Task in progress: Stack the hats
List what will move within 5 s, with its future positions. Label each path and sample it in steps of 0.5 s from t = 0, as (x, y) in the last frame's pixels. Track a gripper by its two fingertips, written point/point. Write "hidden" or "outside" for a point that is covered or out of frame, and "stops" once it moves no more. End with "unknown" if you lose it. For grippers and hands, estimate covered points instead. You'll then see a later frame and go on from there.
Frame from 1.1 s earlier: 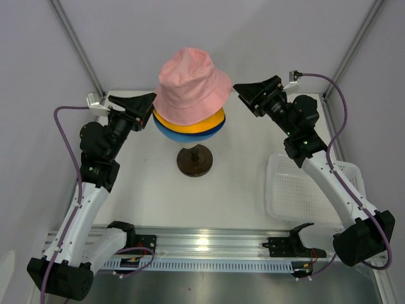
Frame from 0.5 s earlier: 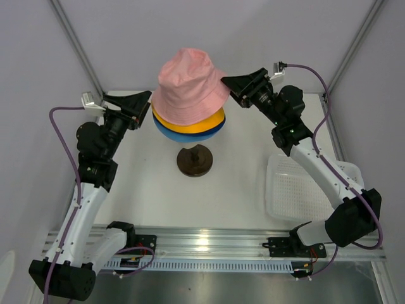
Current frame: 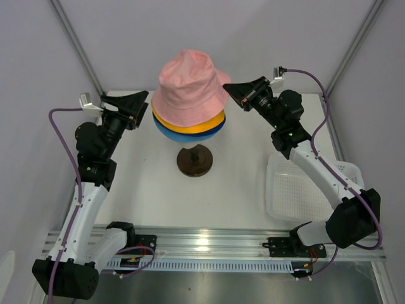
pink bucket hat: (191, 90) (190, 92) (190, 92) (190, 95) (187, 100) (182, 97) (183, 96) (185, 95) (189, 90) (192, 85) (192, 86)
yellow bucket hat: (189, 103) (189, 103) (189, 103) (190, 104) (187, 108) (184, 106) (184, 104) (185, 103) (187, 98) (189, 94) (189, 94)
navy bucket hat: (189, 107) (189, 107) (189, 107) (190, 108) (187, 112) (184, 109) (184, 108) (185, 107) (187, 103) (189, 99) (189, 99)
light blue bucket hat: (189, 112) (189, 112) (189, 112) (190, 113) (187, 117) (184, 115) (184, 114) (184, 112) (186, 107) (187, 102) (187, 101)
dark wooden hat stand: (194, 146) (194, 146) (194, 146) (194, 146) (192, 149) (189, 147) (189, 147) (189, 146) (191, 142) (192, 137) (193, 137)
robot's left gripper: (146, 102)/(145, 91) (149, 102)/(149, 92) (154, 100)/(153, 91) (156, 97)/(156, 97) (151, 105)/(151, 105) (149, 108)/(149, 108) (151, 104)/(151, 104) (152, 101)/(152, 101) (157, 90)/(157, 90) (164, 79)/(164, 79) (166, 78)/(166, 78)
robot's right gripper: (224, 85)/(224, 85) (223, 92)/(223, 92) (223, 94)/(223, 94) (221, 101)/(221, 101) (220, 106)/(220, 106) (213, 99)/(213, 99) (216, 100)/(216, 100) (243, 104)/(247, 109) (246, 93)/(250, 98) (235, 81)/(237, 88) (226, 81)/(226, 82)

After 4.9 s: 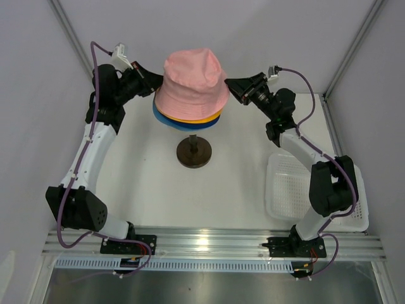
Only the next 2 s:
robot's left gripper: (166, 78)/(166, 78) (167, 79)/(167, 78) (166, 80)/(166, 80) (151, 86)/(164, 82) (107, 116)/(130, 111)
robot's right gripper: (226, 80)/(226, 83) (223, 92)/(223, 92) (221, 95)/(221, 95) (229, 100)/(239, 108) (287, 99)/(305, 109)

